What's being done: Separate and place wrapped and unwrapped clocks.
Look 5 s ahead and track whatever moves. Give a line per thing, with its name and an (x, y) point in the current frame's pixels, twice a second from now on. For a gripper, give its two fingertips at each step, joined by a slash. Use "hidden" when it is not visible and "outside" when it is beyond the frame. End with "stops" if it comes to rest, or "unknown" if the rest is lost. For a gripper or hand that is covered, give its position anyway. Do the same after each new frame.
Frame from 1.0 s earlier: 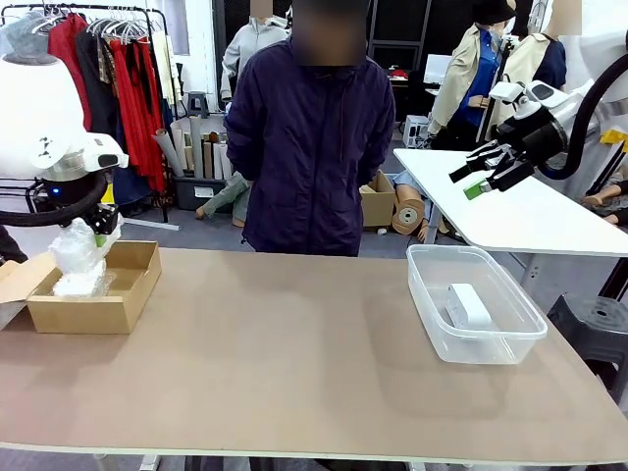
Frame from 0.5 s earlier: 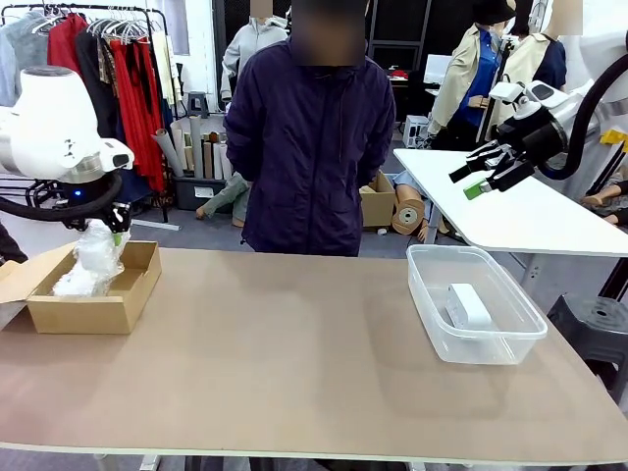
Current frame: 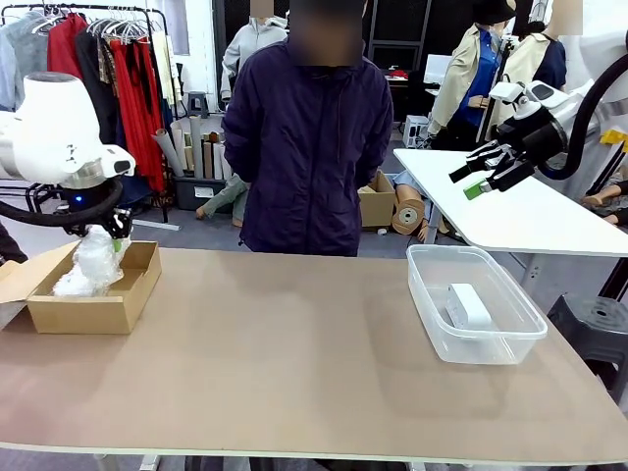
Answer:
bubble-wrapped clock: (99, 257) (107, 267) (109, 267) (109, 264) (110, 263) (114, 269) (116, 275) (117, 278) (121, 277) stops
robot's left gripper: (115, 248)/(92, 246) (121, 265)/(99, 262) (130, 265)/(109, 262) (129, 259)/(107, 255) (124, 256)/(103, 253) (127, 263)/(106, 261) (133, 273)/(111, 271) (134, 279)/(113, 277) (141, 273)/(106, 270) (150, 256)/(111, 252) (151, 254)/(112, 250)

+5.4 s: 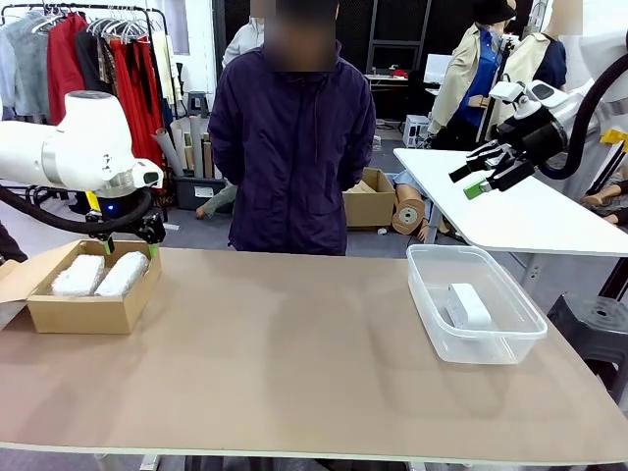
robot's left gripper: (151, 255)/(112, 251) (160, 259)/(123, 254) (160, 224)/(134, 226) (158, 199)/(148, 195) (158, 184)/(164, 172) (152, 182)/(159, 164) stops

